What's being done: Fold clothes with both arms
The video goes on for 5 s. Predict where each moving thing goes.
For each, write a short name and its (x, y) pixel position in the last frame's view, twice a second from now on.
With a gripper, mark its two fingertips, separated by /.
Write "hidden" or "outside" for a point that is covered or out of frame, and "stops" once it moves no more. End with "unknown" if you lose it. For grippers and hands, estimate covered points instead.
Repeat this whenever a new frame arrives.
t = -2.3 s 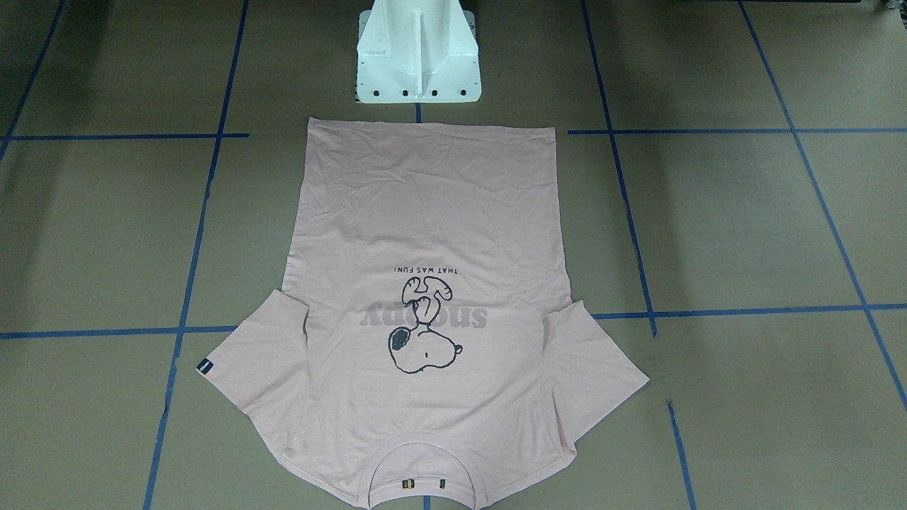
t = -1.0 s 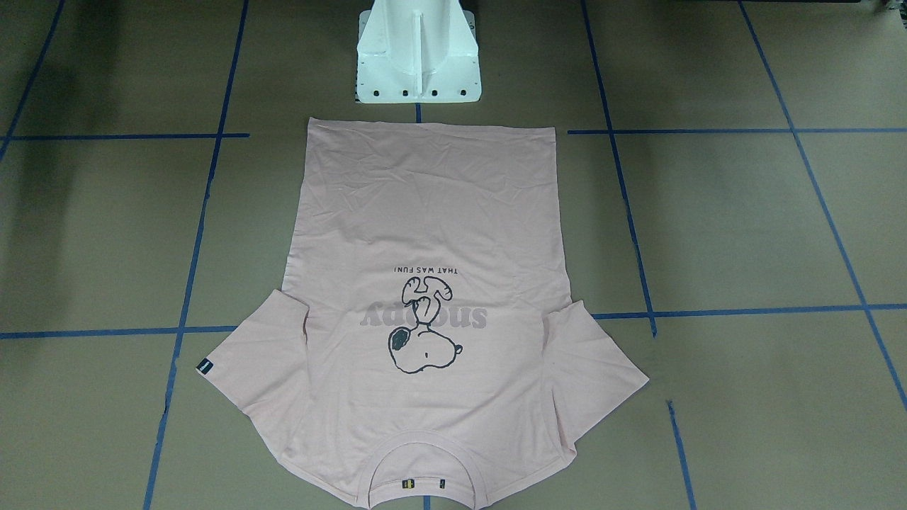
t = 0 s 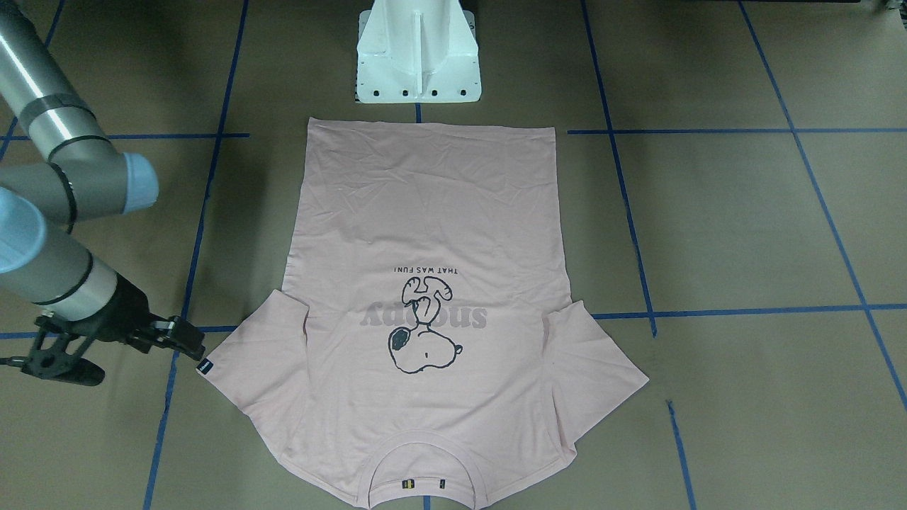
robot's left gripper: outside outside outside outside outside outside outside outside/(891, 197) (812, 295)/(759, 282) (692, 370)/(641, 368) (659, 384)/(621, 383)
robot's right gripper: (201, 356)/(151, 350) (233, 373)/(190, 363) (229, 374)/(192, 364) (218, 372)/(204, 369) (217, 369)/(216, 369) (283, 364)/(283, 364) (333, 383)/(332, 382) (359, 390)/(335, 384) (354, 354)/(301, 347) (316, 316)/(266, 311) (307, 304)/(257, 301)

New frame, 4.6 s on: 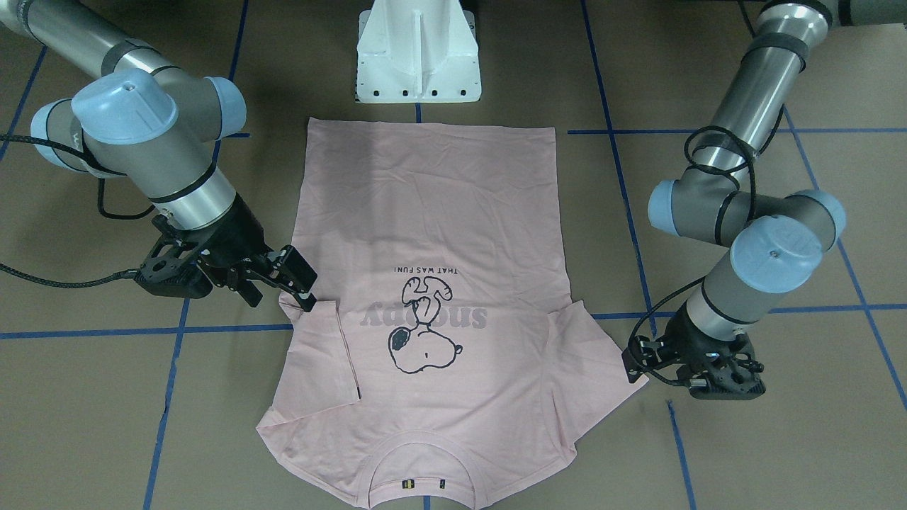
robot's left gripper: (679, 380)/(630, 378) (655, 383)/(620, 381) (635, 383)/(629, 382) (580, 373)/(579, 373) (529, 382)/(529, 383) (526, 387)/(514, 388) (546, 320)/(511, 317) (559, 301)/(526, 297) (565, 299)/(531, 296) (565, 299)/(531, 295) (557, 292)/(523, 289)
robot's right gripper: (312, 308)/(262, 305) (307, 304)/(257, 301) (308, 305)/(258, 301) (309, 306)/(259, 303) (307, 313)/(258, 308) (310, 310)/(261, 305) (342, 225)/(301, 219) (367, 142)/(333, 130) (332, 135)/(303, 122) (327, 131)/(304, 119) (318, 125)/(317, 125)

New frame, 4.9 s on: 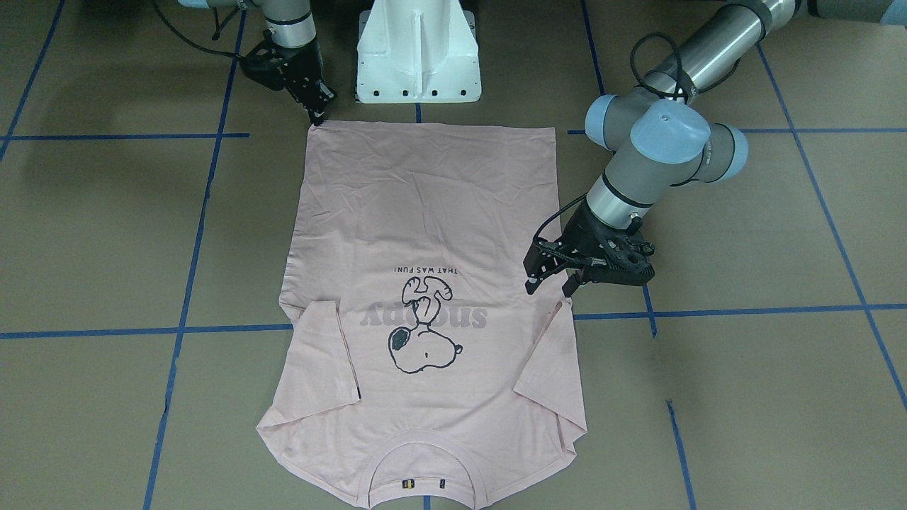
pink Snoopy T-shirt: (428, 316) (428, 315) (428, 315) (428, 315) (428, 315) (428, 315) (426, 307) (422, 294) (417, 280) (418, 296) (420, 318)
robot's left gripper: (562, 296)/(527, 292) (528, 226)/(496, 222) (538, 146)/(509, 150) (557, 128)/(530, 136) (560, 128)/(536, 135) (553, 132)/(545, 134) (545, 129)/(545, 129) (526, 87)/(525, 87) (528, 87)/(527, 87) (556, 194)/(556, 194) (590, 268)/(590, 268)
robot's right gripper: (319, 127)/(315, 125) (318, 114)/(318, 114) (317, 109)/(317, 109) (318, 108)/(317, 108) (318, 108)/(317, 108) (318, 108)/(317, 108) (317, 107)/(317, 107) (295, 81)/(294, 81) (293, 100)/(292, 100) (297, 210)/(296, 210) (253, 298)/(252, 298)

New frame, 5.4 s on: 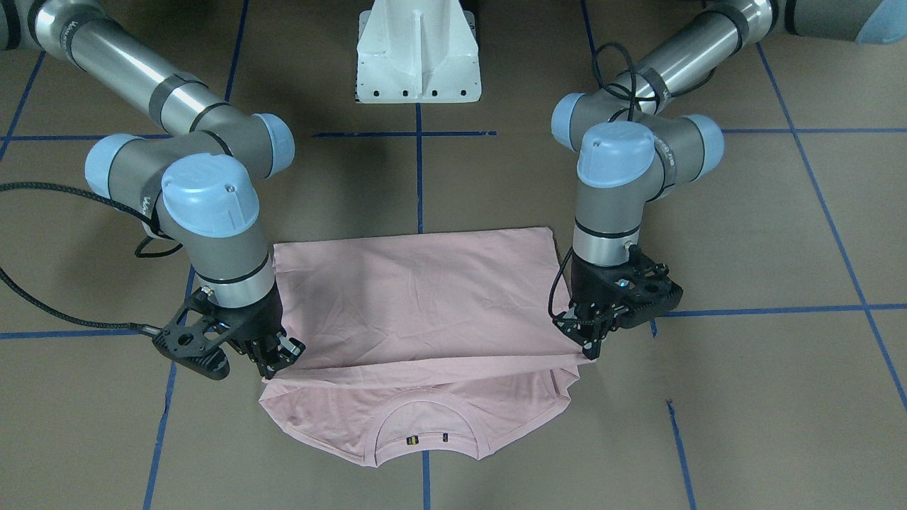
pink Snoopy T-shirt: (421, 337) (423, 342) (425, 347) (425, 347) (425, 347) (425, 347) (425, 347) (413, 326) (402, 305) (363, 216) (351, 188)
robot's left gripper: (591, 354)/(590, 354) (593, 392)/(592, 393) (588, 391)/(584, 393) (589, 377)/(578, 380) (602, 371)/(591, 374) (602, 370)/(591, 373) (603, 370)/(592, 373) (604, 371)/(592, 374) (603, 371)/(591, 374) (590, 365)/(579, 368) (545, 307)/(533, 310)
robot's right gripper: (271, 372)/(270, 371) (277, 401)/(276, 400) (278, 405)/(276, 404) (293, 389)/(257, 373) (296, 291)/(259, 274) (304, 256)/(284, 246) (298, 255)/(279, 246) (289, 251)/(289, 251) (288, 203)/(288, 203) (310, 72)/(309, 72) (307, 50)/(287, 45)

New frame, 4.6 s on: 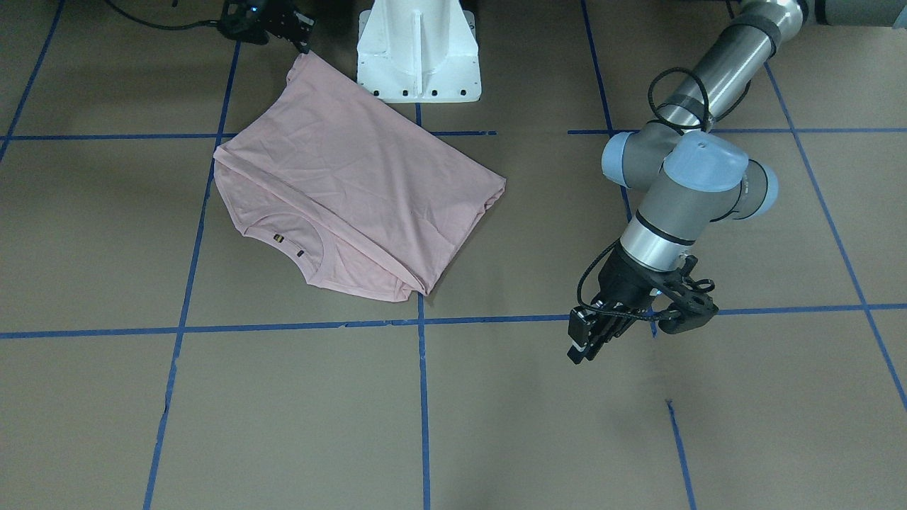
pink Snoopy T-shirt: (351, 188) (351, 187) (351, 186) (351, 186) (351, 186) (351, 186) (361, 196) (396, 233) (431, 271) (446, 288) (446, 288)
robot's left gripper: (584, 359)/(572, 362) (528, 271)/(516, 274) (497, 180)/(480, 186) (503, 168)/(486, 176) (506, 176)/(489, 183) (506, 181)/(491, 187) (499, 186)/(499, 186) (539, 247)/(539, 247) (554, 377)/(553, 377) (557, 392)/(546, 396) (558, 378)/(548, 382)
robot's right gripper: (306, 52)/(304, 52) (308, 63)/(279, 57) (302, 151)/(265, 144) (294, 188)/(255, 180) (295, 193)/(256, 185) (295, 194)/(256, 186) (295, 196)/(256, 187) (295, 198)/(256, 189) (302, 194)/(264, 186) (364, 169)/(327, 164) (400, 168)/(370, 161)

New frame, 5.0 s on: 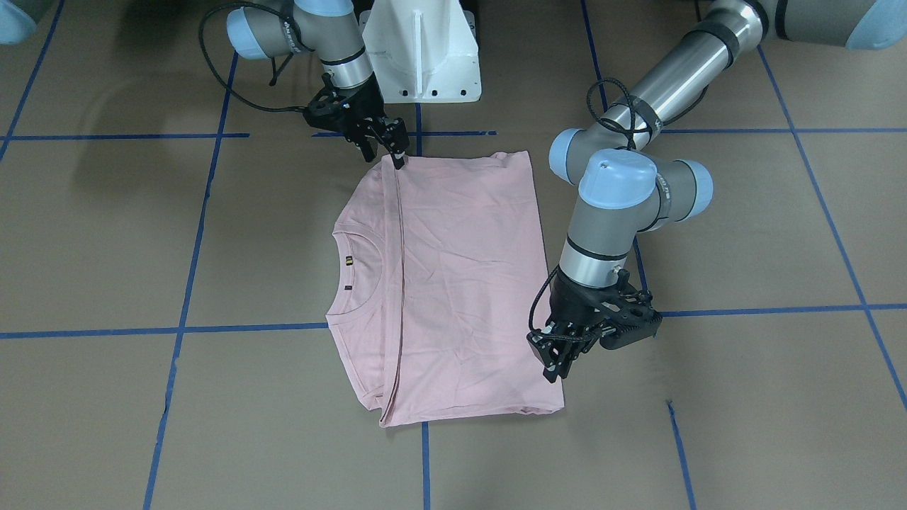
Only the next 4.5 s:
robot's left gripper: (558, 378)/(548, 382) (558, 378)/(548, 382) (558, 378)/(548, 382) (556, 377)/(546, 381) (555, 376)/(545, 380) (555, 376)/(545, 380) (557, 375)/(546, 380) (550, 364)/(539, 369) (514, 241)/(504, 245) (524, 185)/(505, 194)
robot's right gripper: (400, 168)/(371, 162) (398, 171)/(379, 166) (387, 172)/(387, 172) (385, 174)/(382, 173) (391, 179)/(370, 173) (391, 179)/(366, 171) (387, 179)/(373, 174) (383, 174)/(382, 174) (378, 166)/(377, 166) (379, 165)/(378, 165)

